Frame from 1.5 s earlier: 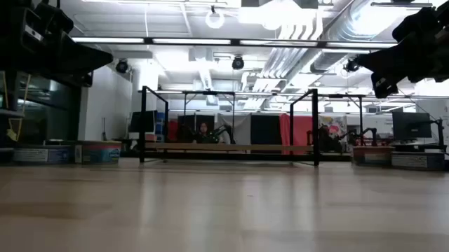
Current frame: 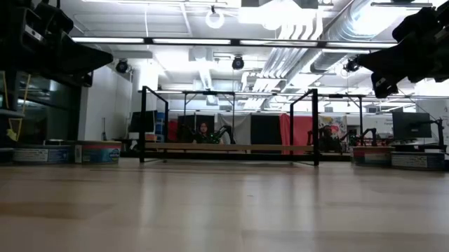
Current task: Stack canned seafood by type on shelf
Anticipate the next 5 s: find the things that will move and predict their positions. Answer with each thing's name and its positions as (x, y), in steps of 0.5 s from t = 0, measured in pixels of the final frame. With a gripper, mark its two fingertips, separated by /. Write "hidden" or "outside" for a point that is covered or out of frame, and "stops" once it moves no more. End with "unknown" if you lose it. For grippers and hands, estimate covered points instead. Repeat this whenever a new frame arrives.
blue tuna can: hidden hidden hidden hidden hidden hidden hidden hidden (347, 169) (275, 162) (269, 160)
robot's left gripper: (109, 50)/(109, 50) (109, 50)/(109, 50) (109, 50)/(109, 50) (109, 50)/(109, 50) (109, 50)/(109, 50) (109, 50)/(109, 50) (110, 41)/(110, 41) (112, 7)/(112, 7) (161, 4)/(161, 4) (210, 54)/(210, 54) (256, 112)/(256, 112)
robot's right gripper: (358, 64)/(358, 64) (358, 64)/(358, 64) (358, 64)/(358, 64) (358, 64)/(358, 64) outside (398, 15)/(398, 15) outside outside (287, 145)/(287, 145) (315, 112)/(315, 112) (336, 173)/(336, 173)

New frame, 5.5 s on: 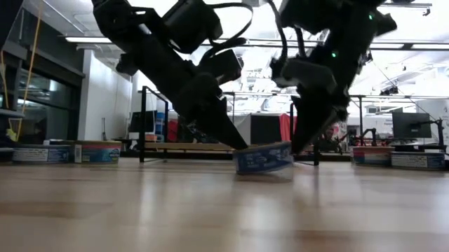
blue tuna can: (263, 158) (238, 143) (227, 143) (222, 143) (224, 150) (224, 160) (222, 160) (220, 160) (212, 161) (196, 161) (196, 161)
robot's left gripper: (245, 140)/(245, 140) (220, 161)/(220, 161) (162, 101)/(162, 101) (125, 74)/(125, 74) (125, 75)/(125, 75) (167, 81)/(167, 81) (195, 131)/(195, 131) (202, 143)/(202, 143) (194, 148)/(194, 148) (166, 130)/(166, 130) (165, 155)/(165, 155)
robot's right gripper: (290, 151)/(290, 151) (256, 98)/(256, 98) (235, 76)/(236, 78) (213, 116)/(230, 129) (215, 121)/(230, 131) (265, 148)/(268, 148) (252, 158)/(252, 158) (244, 155)/(244, 155) (217, 109)/(217, 109) (241, 142)/(241, 142) (226, 167)/(226, 167)

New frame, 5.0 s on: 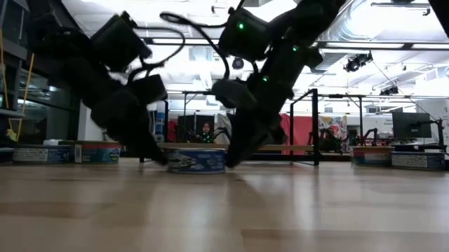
blue tuna can: (196, 161) (182, 139) (205, 142) (252, 160) (260, 163) (259, 162) (245, 148) (245, 144) (245, 143) (252, 139) (260, 134)
robot's left gripper: (165, 155)/(165, 155) (165, 159)/(165, 159) (192, 131)/(192, 131) (196, 129)/(196, 129) (223, 103)/(223, 103) (241, 139)/(241, 139) (217, 159)/(217, 159) (181, 136)/(181, 136) (161, 89)/(161, 89) (161, 88)/(161, 88) (158, 81)/(158, 81)
robot's right gripper: (226, 167)/(226, 167) (202, 119)/(202, 119) (191, 106)/(191, 106) (208, 103)/(208, 103) (304, 147)/(304, 147) (296, 159)/(296, 159) (238, 96)/(238, 96) (224, 46)/(224, 46) (233, 44)/(252, 69) (222, 106)/(254, 116) (227, 112)/(261, 121)

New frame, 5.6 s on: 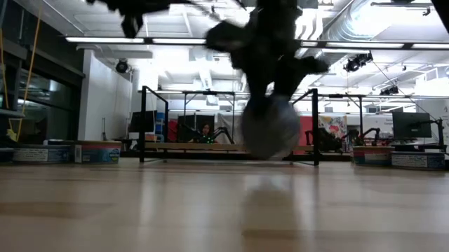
blue tuna can: (270, 127) (272, 128) (273, 128) (275, 128) (276, 130) (281, 130) (281, 132) (280, 135) stops
robot's right gripper: (264, 115)/(277, 116) (285, 96)/(295, 102) (277, 99)/(281, 108) (274, 120)/(277, 128) (270, 114)/(281, 136) (278, 112)/(292, 132) (279, 120)/(294, 139) (278, 120)/(294, 137) (272, 101)/(296, 111) (293, 109)/(309, 111) (286, 130)/(287, 130)

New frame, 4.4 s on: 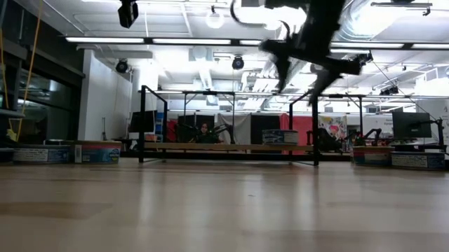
blue tuna can: (280, 137) (280, 137) (279, 137) (277, 136) (274, 133) (274, 138) stops
robot's right gripper: (283, 103)/(309, 108) (286, 131)/(287, 131) (283, 132)/(283, 132) (281, 132)/(281, 132) (279, 132)/(279, 132) (274, 111)/(274, 111) (266, 93)/(266, 93) (280, 122)/(280, 122) (279, 132)/(279, 132) stops

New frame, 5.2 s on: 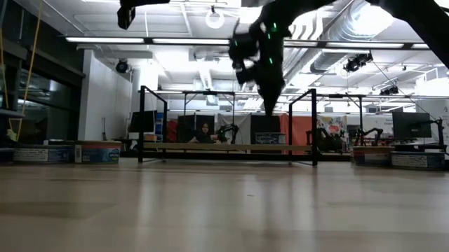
teal can with red stripe: (98, 153) (98, 153) (98, 153) (98, 153) (145, 157) (177, 159) (177, 159) (179, 159) (171, 155) (156, 150) (141, 144)
robot's left gripper: outside (96, 68)/(96, 68) (94, 119)/(94, 119) (91, 136)/(91, 136) (146, 121)/(146, 121) (181, 63)/(181, 63) (152, 105)/(152, 105) (146, 121)/(146, 121) (144, 126)/(144, 126) (137, 134)/(137, 134) (136, 120)/(136, 120)
robot's right gripper: (266, 117)/(266, 117) (270, 80)/(270, 80) (312, 59)/(312, 59) (328, 41)/(328, 41) (344, 18)/(344, 18) (324, 36)/(324, 36) (254, 158)/(254, 158) (223, 158)/(223, 158) (211, 147)/(211, 147) (184, 106)/(184, 106) (183, 81)/(183, 81)

